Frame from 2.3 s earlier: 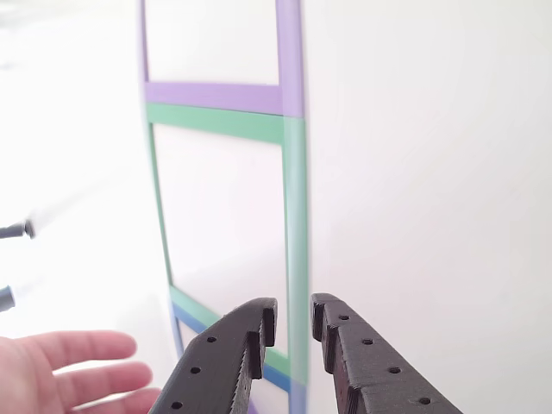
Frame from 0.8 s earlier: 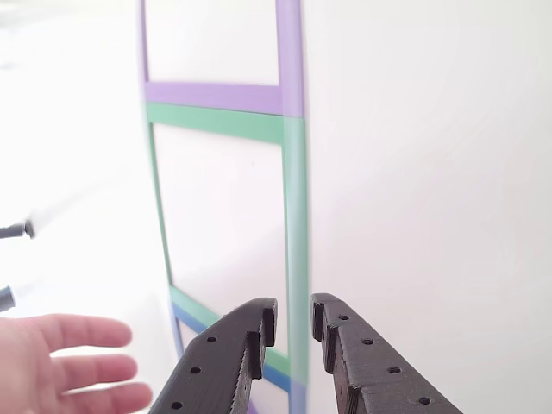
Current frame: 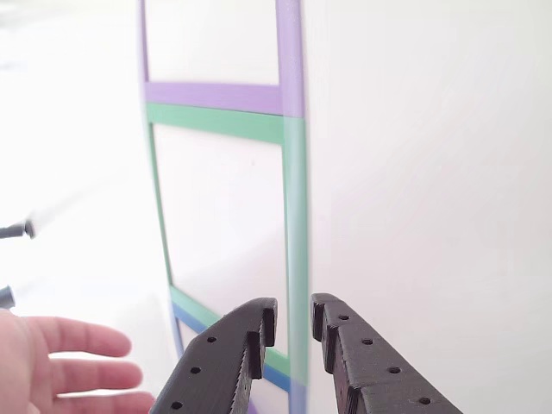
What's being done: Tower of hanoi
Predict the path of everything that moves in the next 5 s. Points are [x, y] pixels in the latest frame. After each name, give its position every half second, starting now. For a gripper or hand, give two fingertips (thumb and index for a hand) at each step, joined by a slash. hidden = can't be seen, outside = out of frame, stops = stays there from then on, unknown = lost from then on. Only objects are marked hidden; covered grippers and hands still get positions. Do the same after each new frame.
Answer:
small blue cube: hidden hidden hidden [2, 112] [29, 21] [37, 5] stops
green block: hidden hidden hidden [33, 105] [81, 20] [93, 5] stops
orange block: hidden hidden hidden [81, 94] [132, 19] [144, 6] stops
large purple block: [241, 412] [241, 412] hidden [125, 83] [178, 18] [192, 7] stops
human hand: [69, 412]/[142, 412] [108, 412]/[160, 412] [134, 412]/[166, 407] [138, 66]/[91, 16] outside outside outside outside outside outside outside

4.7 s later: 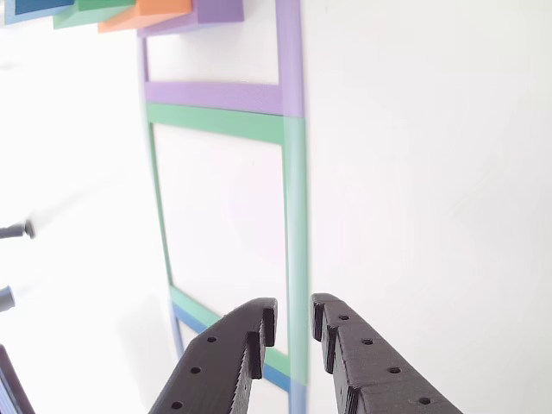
small blue cube: [38, 6] [38, 6] [38, 6] [38, 6] [38, 6] [38, 6] [16, 0] hidden [366, 3] [358, 63] [340, 124]
green block: [94, 7] [94, 7] [94, 7] [94, 7] [94, 7] [94, 7] [85, 0] hidden [380, 11] [363, 75] [338, 139]
orange block: [146, 8] [146, 8] [146, 8] [146, 8] [146, 8] [146, 8] [138, 0] [269, 0] [393, 20] [367, 85] [336, 152]
large purple block: [193, 9] [193, 9] [193, 9] [193, 9] [193, 9] [193, 9] [196, 1] [302, 2] [404, 30] [371, 96] [334, 163]
black robot gripper: [271, 301]/[317, 297] [271, 301]/[317, 297] [271, 301]/[317, 297] [271, 301]/[317, 297] [271, 301]/[317, 297] [271, 301]/[317, 297] [271, 301]/[317, 297] [271, 301]/[317, 297] [271, 301]/[317, 297] [271, 301]/[317, 297] [258, 301]/[317, 297]

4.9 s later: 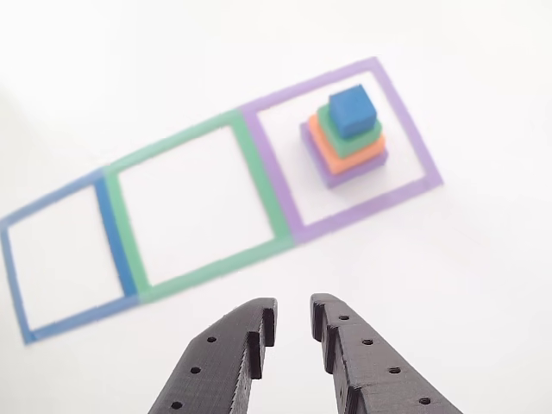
small blue cube: [352, 111] [293, 173] [234, 234] [175, 296] [185, 312] [224, 322] [246, 327] [245, 323] [255, 319] [271, 318] [271, 318]
green block: [349, 126] [294, 193] [238, 261] [182, 329] [192, 347] [227, 360] [246, 365] [246, 361] [256, 360] [284, 374] [323, 353]
orange block: [347, 138] [294, 210] [242, 282] [190, 354] [199, 376] [231, 389] [248, 395] [248, 393] [257, 392] [285, 401] [323, 370]
large purple block: [344, 148] [295, 224] [245, 300] [196, 375] [205, 397] [234, 408] [249, 412] [248, 411] [257, 410] [283, 412] [319, 373]
black robot gripper: [271, 301]/[317, 297] [207, 303]/[317, 297] [144, 305]/[317, 297] [80, 307]/[317, 297] [80, 307]/[317, 297] [80, 307]/[317, 297] [86, 306]/[317, 297] [110, 303]/[317, 297] [174, 299]/[319, 297] [217, 298]/[322, 297] [217, 298]/[322, 297]

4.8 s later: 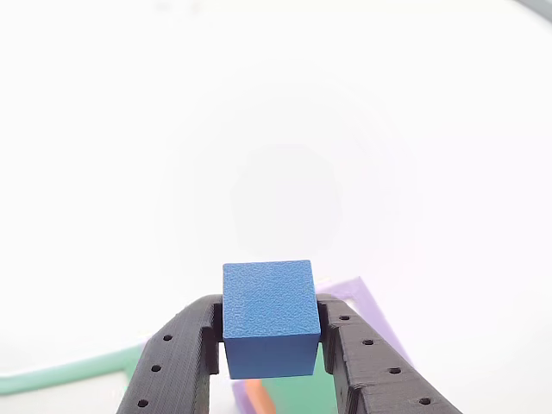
small blue cube: [271, 318] [271, 318] [271, 318] [271, 318] [271, 318] [271, 318] [271, 318] [268, 312] [266, 370] [240, 376] [208, 276]
green block: [304, 392] [352, 294] [401, 195] [454, 194] [508, 218] [550, 237] hidden hidden hidden [522, 299] [449, 218]
orange block: [305, 411] [350, 309] [394, 206] [444, 213] [495, 247] [539, 274] [549, 270] hidden [550, 323] [517, 318] [432, 231]
large purple block: [302, 412] [345, 314] [387, 214] [433, 227] [479, 268] [520, 304] [542, 317] [550, 278] [548, 332] [504, 341] [419, 241]
black robot gripper: [217, 298]/[322, 297] [217, 298]/[322, 297] [217, 298]/[322, 297] [217, 298]/[322, 297] [217, 298]/[322, 297] [217, 298]/[322, 297] [217, 298]/[322, 297] [213, 298]/[320, 297] [158, 299]/[318, 297] [201, 300]/[317, 297] [259, 300]/[317, 297]

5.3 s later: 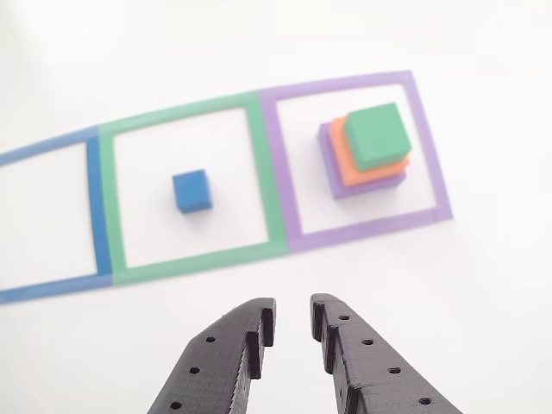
small blue cube: [192, 191] [135, 219] [74, 293] hidden hidden hidden hidden hidden hidden hidden hidden
green block: [377, 136] [301, 134] [240, 181] [135, 235] [191, 303] [179, 350] [214, 350] [227, 347] [241, 343] [254, 340] [253, 336]
orange block: [369, 148] [298, 149] [241, 200] [147, 263] [198, 333] [189, 385] [220, 384] [234, 382] [248, 381] [261, 380] [275, 390]
large purple block: [362, 156] [296, 160] [242, 214] [156, 285] [204, 354] [196, 405] [224, 405] [237, 404] [250, 403] [263, 401] [272, 406]
black robot gripper: [270, 301]/[317, 297] [227, 298]/[317, 297] [91, 304]/[317, 297] [13, 323]/[317, 297] [13, 323]/[317, 297] [13, 323]/[317, 297] [13, 323]/[317, 297] [67, 315]/[317, 297] [121, 306]/[317, 297] [175, 298]/[317, 297] [184, 298]/[319, 297]

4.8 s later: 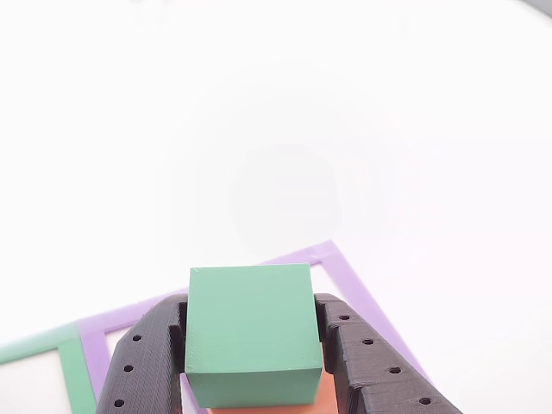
small blue cube: hidden hidden [128, 370] [230, 301] [333, 233] [404, 216] [473, 271] [529, 349] [549, 364] hidden hidden
orange block: [269, 380] [285, 405] [325, 301] [398, 271] [472, 241] [549, 254] hidden hidden hidden hidden hidden
large purple block: [264, 401] [283, 412] [321, 321] [392, 285] [464, 250] [541, 260] hidden hidden hidden hidden hidden

